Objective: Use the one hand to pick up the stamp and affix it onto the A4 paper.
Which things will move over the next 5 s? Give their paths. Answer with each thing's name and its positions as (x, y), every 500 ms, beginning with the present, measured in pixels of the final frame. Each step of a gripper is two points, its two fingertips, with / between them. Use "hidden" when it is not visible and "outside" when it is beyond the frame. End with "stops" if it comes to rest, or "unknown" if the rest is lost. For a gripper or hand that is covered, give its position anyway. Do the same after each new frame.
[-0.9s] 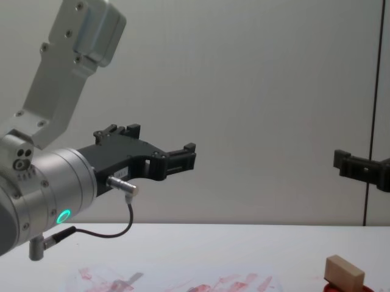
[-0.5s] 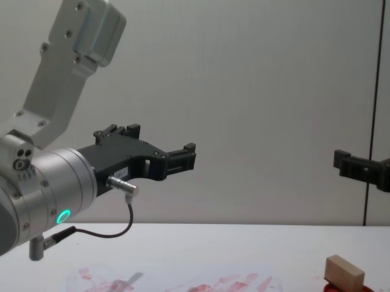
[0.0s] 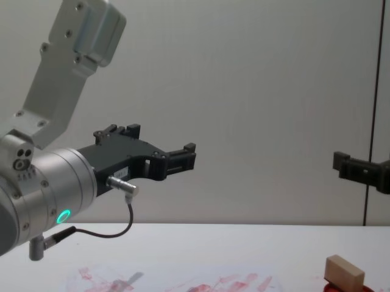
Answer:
wooden block stamp: (344, 275) (344, 275) (344, 275) (344, 275) (344, 275) (343, 269) (320, 248) (288, 244) (265, 262) (256, 279) (255, 283)
robot's right gripper: (334, 161)/(388, 151) (330, 199)/(379, 184) (326, 245)/(373, 227) (319, 271)/(364, 252) (323, 279)/(351, 267) (333, 273)/(344, 269) (312, 250)/(322, 245) (276, 247)/(286, 242) (255, 265)/(265, 259) (245, 284)/(254, 278) (245, 291)/(254, 284)

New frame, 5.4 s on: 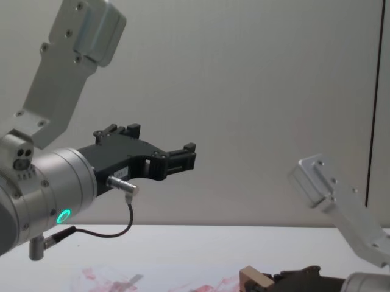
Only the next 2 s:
wooden block stamp: (257, 285) (274, 246) (296, 217) (321, 245) (334, 269)
robot's right gripper: (248, 291)/(257, 285) (253, 244)/(263, 240) (285, 218)/(295, 214) (310, 247)/(320, 243) (323, 271)/(333, 267)

